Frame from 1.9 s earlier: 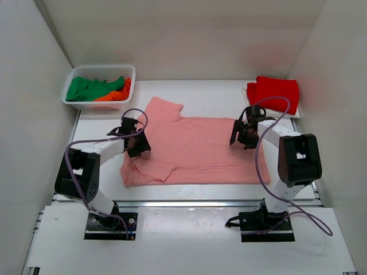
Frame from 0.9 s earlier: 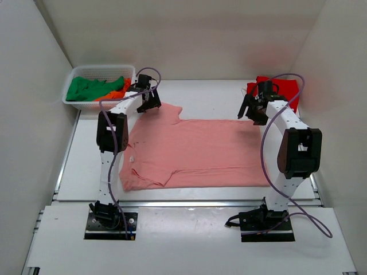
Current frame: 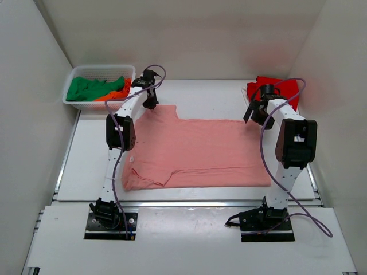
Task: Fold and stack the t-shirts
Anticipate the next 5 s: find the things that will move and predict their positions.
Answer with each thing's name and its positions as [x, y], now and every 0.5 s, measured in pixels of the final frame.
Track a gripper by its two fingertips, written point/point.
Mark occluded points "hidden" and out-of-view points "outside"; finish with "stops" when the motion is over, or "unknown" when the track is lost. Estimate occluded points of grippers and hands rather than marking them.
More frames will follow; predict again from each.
pink t-shirt: [193, 151] [193, 150] [193, 149] [194, 156] [194, 163] [193, 164] [193, 164] [195, 161] [199, 146] [193, 144] [193, 144]
robot's left gripper: [151, 109]/[152, 109] [152, 109]/[152, 109] [149, 110]/[149, 110] [143, 124]/[143, 124] [136, 150]/[136, 150] [132, 157]/[134, 156] [135, 152]/[140, 151] [145, 164]/[148, 163] [171, 110]/[173, 109] [170, 104]/[171, 103] [173, 120]/[174, 119]
robot's right gripper: [248, 122]/[263, 129] [252, 121]/[258, 123] [255, 122]/[257, 122] [258, 128]/[259, 129] [262, 144]/[263, 145] [262, 153]/[269, 156] [257, 143]/[266, 147] [243, 154]/[251, 156] [218, 175]/[226, 177] [197, 177]/[206, 179] [213, 166]/[221, 167]

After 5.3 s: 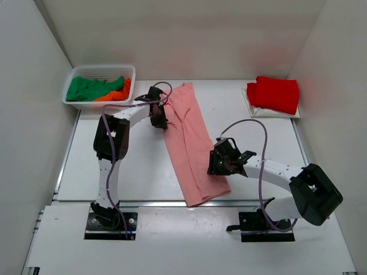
pink t-shirt: [193, 144] [188, 139] [190, 138] [190, 138] [190, 138] [192, 139] [192, 135] [192, 125] [192, 121] stops
robot's left gripper: [166, 129]/[167, 129] [171, 114]/[173, 114] [162, 138]/[164, 138] [154, 182]/[156, 182] [164, 186]/[166, 186] [169, 189]/[169, 189] [171, 182]/[171, 182] [170, 133]/[170, 133] [165, 119]/[170, 116] [170, 157]/[177, 154] [165, 153]/[172, 150]
robot's right gripper: [208, 173]/[215, 174] [190, 174]/[197, 174] [212, 167]/[221, 167] [207, 187]/[217, 188] [202, 190]/[212, 191] [212, 193]/[214, 193] [213, 185]/[215, 185] [213, 136]/[214, 136] [211, 113]/[221, 115] [212, 146]/[224, 149] [209, 151]/[220, 156]

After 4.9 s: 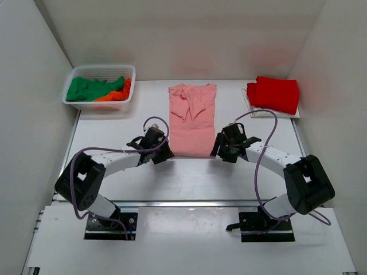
pink t-shirt: [192, 120] [192, 120] [188, 130] [192, 148] [191, 132] [192, 122] [196, 117] [195, 117] [194, 118] [222, 109] [255, 98]
robot's left gripper: [166, 159]/[174, 156] [166, 155]/[172, 151] [170, 166]/[170, 166] [168, 185]/[168, 185] [166, 131]/[166, 131] [169, 102]/[174, 97] [169, 110]/[175, 105] [179, 117]/[184, 113] [174, 120]/[179, 116] [163, 122]/[168, 117] [159, 128]/[164, 123]
robot's right gripper: [211, 154]/[223, 159] [208, 153]/[217, 157] [211, 165]/[212, 165] [213, 188]/[214, 189] [213, 134]/[214, 135] [215, 103]/[220, 104] [216, 111]/[232, 118] [198, 109]/[210, 115] [208, 111]/[210, 111] [241, 106]/[243, 105] [268, 84]/[270, 83]

